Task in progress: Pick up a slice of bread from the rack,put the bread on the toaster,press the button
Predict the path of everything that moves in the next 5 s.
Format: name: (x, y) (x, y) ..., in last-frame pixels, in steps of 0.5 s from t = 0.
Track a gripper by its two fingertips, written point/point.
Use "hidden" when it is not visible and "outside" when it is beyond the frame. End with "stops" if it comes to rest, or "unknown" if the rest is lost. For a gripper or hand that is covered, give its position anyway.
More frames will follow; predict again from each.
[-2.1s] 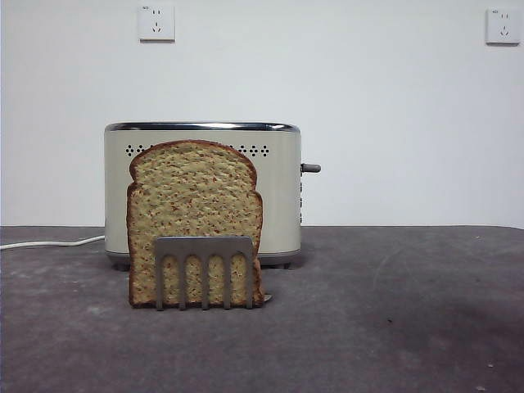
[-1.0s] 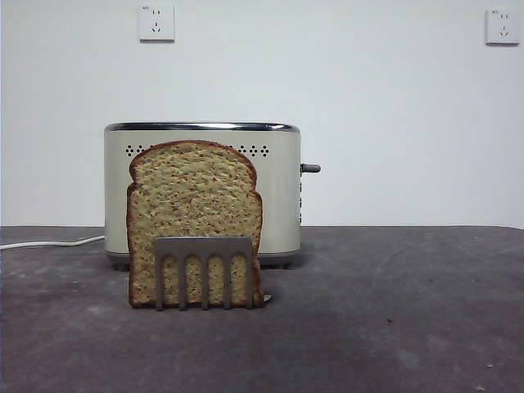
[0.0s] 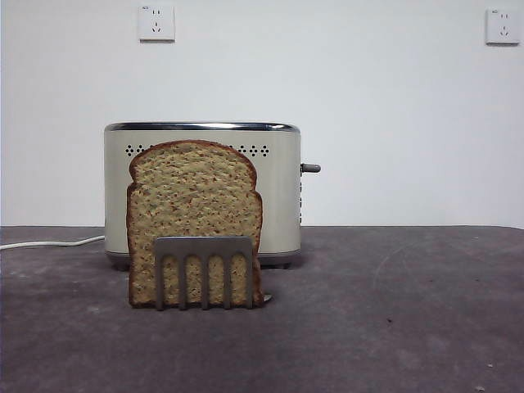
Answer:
slice of bread: (195, 224) (195, 224) (195, 224) (197, 216) (203, 144) (201, 12) (192, 40) (194, 76) (198, 110) (195, 140) (195, 140)
left gripper: outside outside (190, 126)/(203, 116) (203, 172)/(209, 159) (212, 142)/(215, 138) outside outside (197, 43)/(200, 40) (206, 75)/(209, 71) (208, 88)/(213, 84) outside

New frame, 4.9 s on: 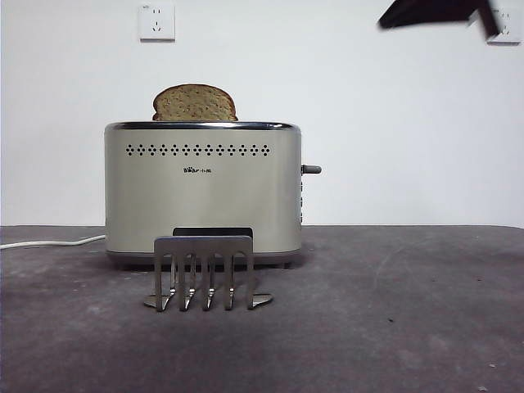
slice of bread: (195, 140) (195, 140) (196, 141) (196, 163) (196, 171) (195, 160) (194, 138) stops
gray toaster lever: (311, 170) (311, 170) (312, 171) (312, 193) (312, 201) (312, 190) (311, 168) stops
right gripper: (381, 27)/(378, 23) (322, 108)/(319, 104) (312, 156)/(310, 152) (310, 187)/(308, 183) (312, 196)/(309, 193) (319, 154)/(317, 151) (334, 69)/(332, 66) outside outside outside outside

